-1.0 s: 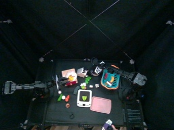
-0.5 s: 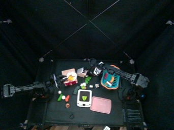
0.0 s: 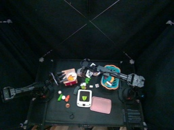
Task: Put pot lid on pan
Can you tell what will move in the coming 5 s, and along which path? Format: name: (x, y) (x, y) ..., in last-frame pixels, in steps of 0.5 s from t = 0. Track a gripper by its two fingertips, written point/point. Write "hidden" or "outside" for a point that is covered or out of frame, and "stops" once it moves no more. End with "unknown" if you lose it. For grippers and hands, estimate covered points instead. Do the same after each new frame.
black pot lid: (86, 72) (77, 74) (74, 75) (71, 77) stops
left gripper: (65, 72)/(67, 79) (63, 70)/(67, 79) stops
right gripper: (85, 73)/(86, 71) (76, 75)/(77, 73) (73, 76)/(74, 74) (70, 77)/(71, 75) (70, 77)/(71, 75) (70, 77)/(71, 75) (70, 77)/(71, 75) (70, 77)/(71, 75) (70, 78)/(72, 74) (71, 77)/(73, 73) (74, 77)/(76, 72)

